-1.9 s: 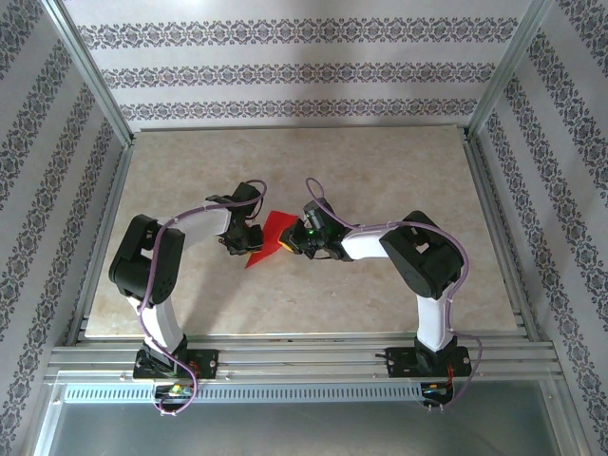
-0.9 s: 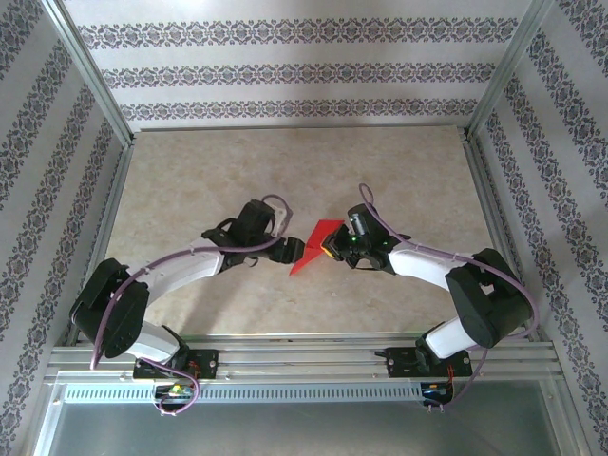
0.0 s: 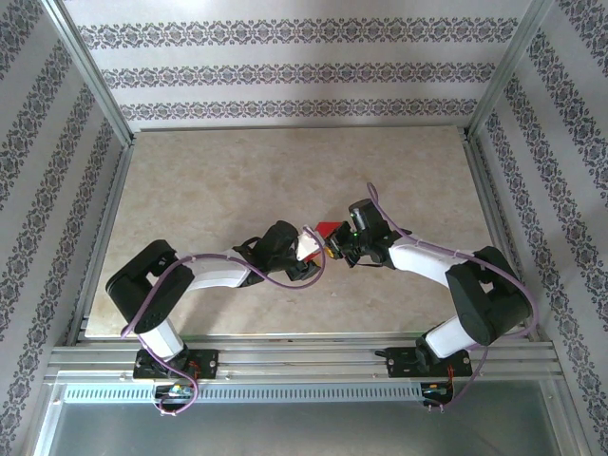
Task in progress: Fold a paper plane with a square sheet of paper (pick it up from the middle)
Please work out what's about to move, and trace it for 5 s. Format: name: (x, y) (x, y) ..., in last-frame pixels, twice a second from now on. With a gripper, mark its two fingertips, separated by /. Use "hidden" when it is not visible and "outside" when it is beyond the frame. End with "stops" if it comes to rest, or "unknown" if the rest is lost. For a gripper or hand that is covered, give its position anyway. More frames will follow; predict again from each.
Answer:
robot's left gripper: (307, 248)/(318, 264) (310, 249)/(315, 258) (312, 252)/(314, 256) (311, 256)/(314, 258) (317, 259)/(319, 260) (321, 256)/(322, 256) (320, 259)/(322, 258) (320, 259)/(322, 259) (319, 259)/(323, 259) (314, 255)/(321, 253) (314, 253)/(322, 253)
robot's right gripper: (323, 247)/(323, 247) (322, 248)/(323, 249) (324, 241)/(331, 253) (337, 232)/(348, 248) (340, 233)/(357, 247) (332, 249)/(351, 258) (328, 245)/(347, 254) stops

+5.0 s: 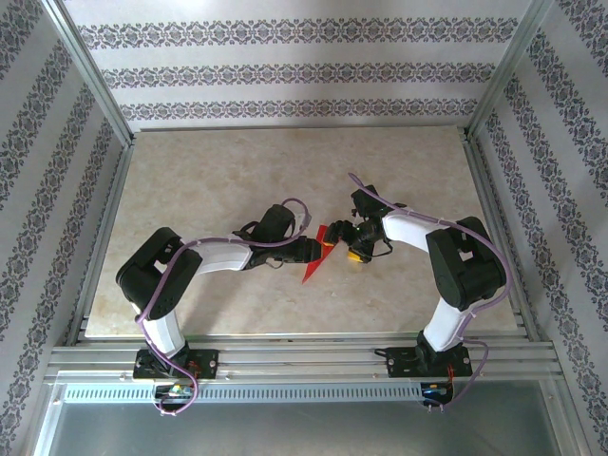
robot's left gripper: (314, 253)/(322, 253) (315, 256)/(321, 257) (315, 256)/(319, 256) (312, 255)/(315, 256) (312, 256)/(314, 256) (312, 256)/(314, 256) (311, 257)/(311, 257) stops

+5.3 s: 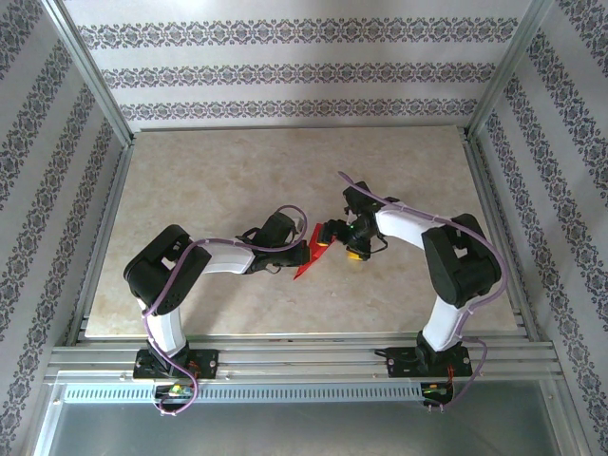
robot's right gripper: (323, 244)/(349, 255) (323, 235)/(337, 239) (326, 241)/(335, 243) (324, 245)/(333, 247) stops

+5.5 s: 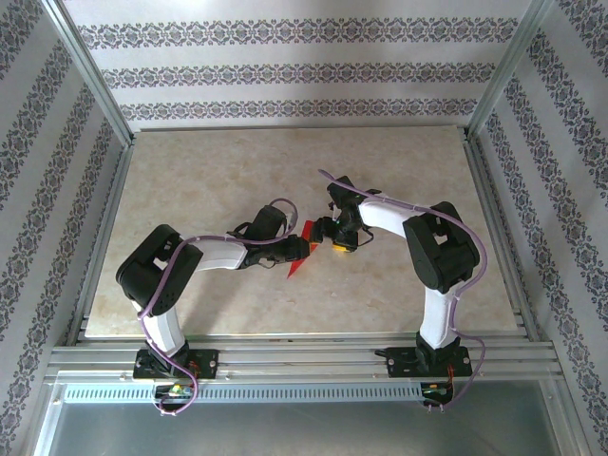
robot's right gripper: (316, 244)/(338, 250) (316, 244)/(338, 250) (314, 243)/(337, 249) (314, 240)/(336, 246) (318, 232)/(330, 235) (307, 242)/(311, 244) (310, 244)/(314, 245) (313, 243)/(318, 245) (311, 235)/(316, 237) (312, 241)/(316, 243) (314, 242)/(317, 243)

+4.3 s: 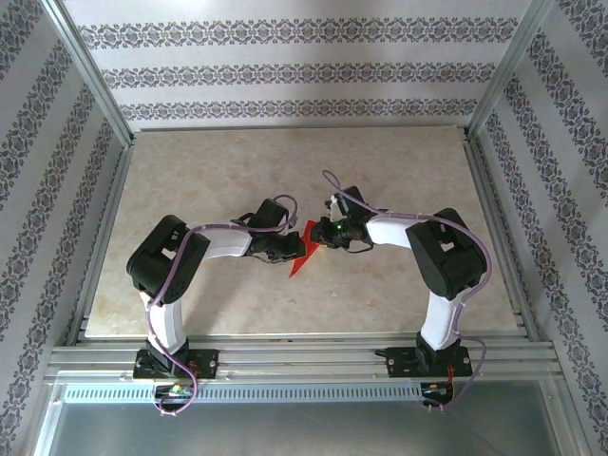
robot's left gripper: (303, 255)/(305, 255) (302, 255)/(306, 255) (296, 261)/(302, 260) (295, 265)/(298, 264) (291, 267)/(297, 265) (291, 269)/(295, 269) (293, 268)/(296, 267) (292, 268)/(294, 268) (292, 253)/(297, 253) (298, 261)/(300, 261) (296, 263)/(297, 263)

